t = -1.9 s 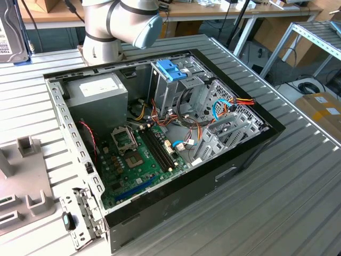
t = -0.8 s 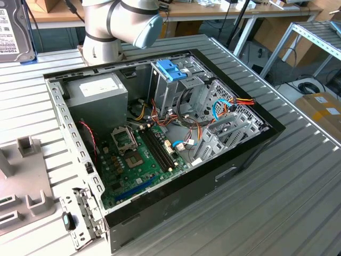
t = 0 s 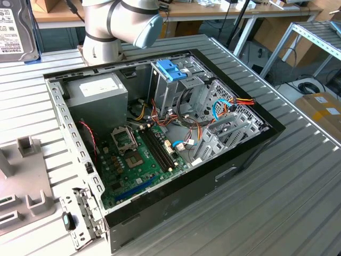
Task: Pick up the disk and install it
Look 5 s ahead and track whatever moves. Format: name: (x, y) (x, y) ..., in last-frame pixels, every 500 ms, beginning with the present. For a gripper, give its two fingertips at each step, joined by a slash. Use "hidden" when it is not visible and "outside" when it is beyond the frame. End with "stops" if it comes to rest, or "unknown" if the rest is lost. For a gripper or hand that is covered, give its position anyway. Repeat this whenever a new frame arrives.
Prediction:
hard disk in blue caddy: (0, 18) (0, 17) (2, 17) (5, 16) (7, 16) (9, 16) (12, 15) (14, 15) (17, 15) (19, 15) (21, 16)

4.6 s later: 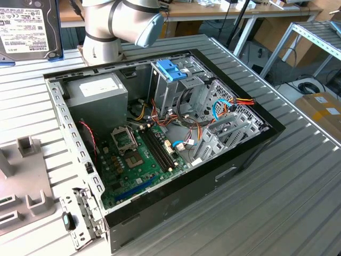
hard disk in blue caddy: (20, 15) (21, 16) (23, 16) (25, 17) (27, 17) (31, 18) (35, 18) (39, 19) (44, 20) (47, 21) (50, 22)

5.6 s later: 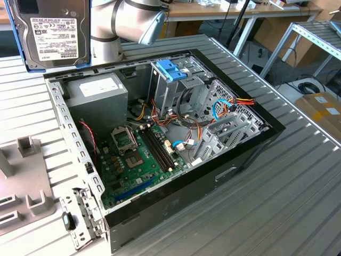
hard disk in blue caddy: (52, 23) (53, 24) (55, 24) (56, 25) (58, 26) (60, 27) (62, 28) (64, 29) (66, 29) (68, 30) (70, 31)
black two-finger gripper: outside outside outside outside outside outside (43, 3)/(45, 0) (44, 3)/(46, 0) (46, 4)/(48, 0) (49, 5)/(51, 0) (51, 6)/(53, 0)

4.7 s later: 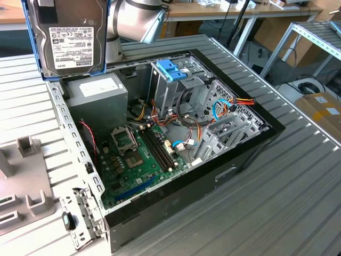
hard disk in blue caddy: (69, 31) (71, 31) (73, 32) (75, 33) (76, 34) (78, 35) (80, 36) (81, 37) (82, 38) (84, 40) (86, 41)
black two-finger gripper: (50, 6)/(52, 0) (52, 7)/(54, 0) (53, 8)/(56, 1) (55, 9)/(58, 2) (58, 10)/(60, 3) (60, 12)/(62, 4) (62, 13)/(63, 6) (63, 14)/(65, 7) (65, 16)/(66, 8) (67, 18)/(68, 10) (68, 20)/(70, 12)

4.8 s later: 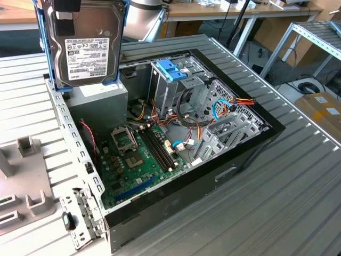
hard disk in blue caddy: (85, 41) (87, 43) (88, 45) (89, 46) (90, 47) (91, 49) (92, 50) (93, 52) (94, 55) (96, 57) (99, 64)
black two-finger gripper: (68, 19)/(69, 11) (70, 21)/(71, 13) (71, 23)/(72, 15) (72, 24)/(73, 16) (73, 26)/(74, 18) (75, 28)/(75, 20) (76, 30)/(76, 22) (77, 32)/(78, 24) (79, 35)/(80, 27) (81, 38)/(81, 29) (85, 46)/(85, 36)

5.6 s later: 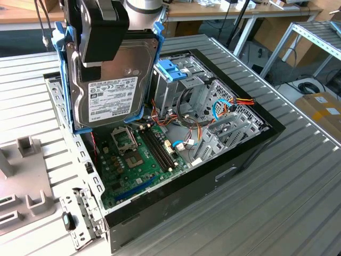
hard disk in blue caddy: (108, 79) (111, 83) (113, 87) (117, 89) (120, 90) (123, 92) (126, 93) (131, 93) (134, 92) (137, 92) (139, 92)
black two-finger gripper: (96, 65)/(95, 54) (99, 69)/(98, 58) (102, 74)/(101, 62) (105, 76)/(104, 65) (109, 78)/(107, 67) (112, 80)/(110, 69) (116, 82)/(114, 71) (122, 81)/(120, 70) (126, 80)/(123, 69) (129, 80)/(127, 69) (132, 79)/(129, 68)

